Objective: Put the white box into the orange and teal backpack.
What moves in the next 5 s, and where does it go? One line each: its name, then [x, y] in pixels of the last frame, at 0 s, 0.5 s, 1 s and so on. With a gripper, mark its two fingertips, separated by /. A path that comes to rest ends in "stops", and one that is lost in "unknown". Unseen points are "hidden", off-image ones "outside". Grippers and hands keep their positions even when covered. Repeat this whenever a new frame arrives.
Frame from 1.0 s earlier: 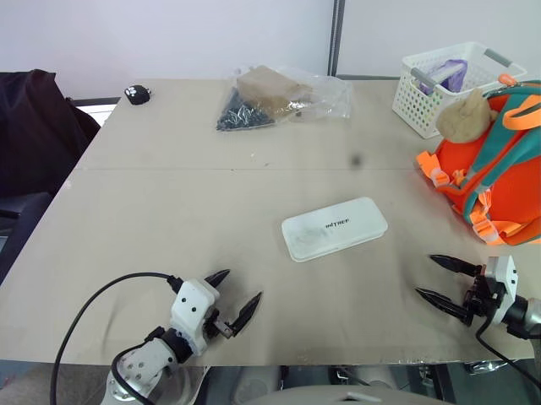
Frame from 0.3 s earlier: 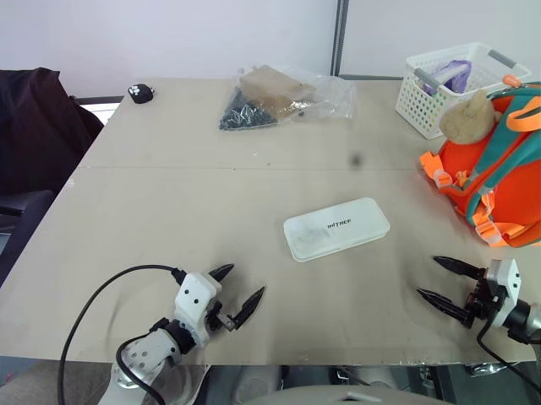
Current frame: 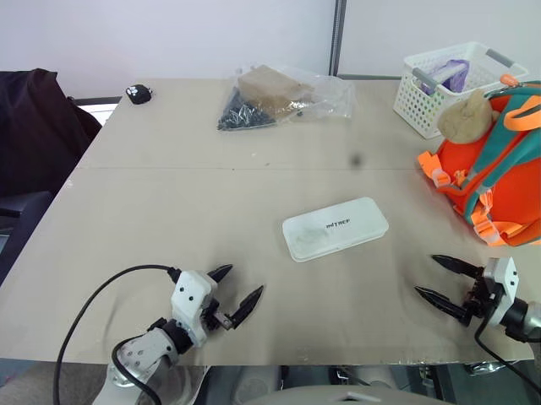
white flat box: [336, 230] [336, 230] [336, 230] [333, 230] [330, 231] [326, 232] [313, 206] [296, 159] [300, 159] [304, 155] [309, 151]
orange and teal backpack: [502, 165] [502, 165] [502, 165] [502, 165] [502, 165] [502, 165] [502, 165] [502, 163] [498, 157] [467, 158] [437, 159]
tan plush keychain: [467, 119] [467, 119] [467, 119] [467, 119] [467, 119] [467, 119] [467, 119] [466, 116] [458, 108] [420, 128] [381, 148]
left gripper: [232, 265]/[264, 285] [241, 260]/[269, 273] [280, 230]/[284, 228] [289, 235]/[294, 231] [299, 234]/[305, 229] [309, 233]/[315, 227] [299, 210]/[304, 204] [282, 168]/[286, 161] [286, 168]/[290, 161] [289, 167]/[293, 160] [293, 166]/[296, 159]
right gripper: [414, 287]/[430, 256] [406, 273]/[425, 246] [400, 212]/[412, 203] [393, 209]/[396, 206] [380, 211]/[383, 207] [367, 212]/[370, 208] [398, 202]/[426, 192] [475, 151]/[512, 156] [488, 110]/[496, 118] [459, 119]/[467, 127] [429, 127]/[437, 136]

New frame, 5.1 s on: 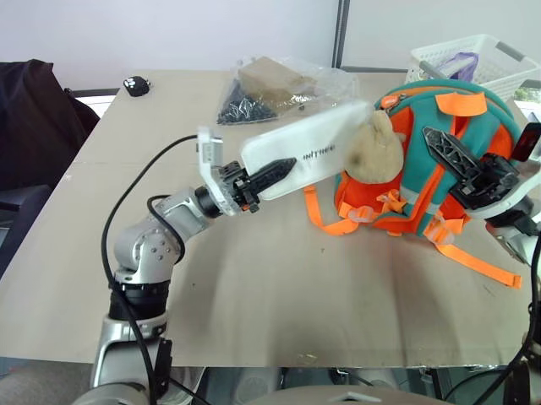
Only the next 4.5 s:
orange and teal backpack: [431, 159] [436, 160] [440, 162] [438, 164] [435, 163] [431, 166] [424, 172] [421, 172] [423, 169] [422, 165]
tan plush keychain: [374, 152] [371, 151] [363, 132] [351, 118] [354, 129] [334, 146] [305, 176] [311, 190] [316, 185] [317, 181]
left gripper: [293, 166]/[297, 159] [374, 156]/[377, 151] [360, 149]/[377, 150] [333, 132]/[356, 135] [352, 134]/[363, 133] [335, 146]/[340, 143] [307, 175]/[311, 176] [305, 200]/[312, 207] [284, 225]/[298, 243] [265, 248]/[287, 275]
right gripper: [423, 128]/[431, 138] [416, 135]/[425, 144] [413, 141]/[422, 149] [412, 145]/[420, 154] [408, 146]/[417, 155] [405, 150]/[414, 158] [403, 157]/[411, 164] [405, 181]/[415, 182] [414, 238]/[431, 224] [418, 288]/[441, 260]

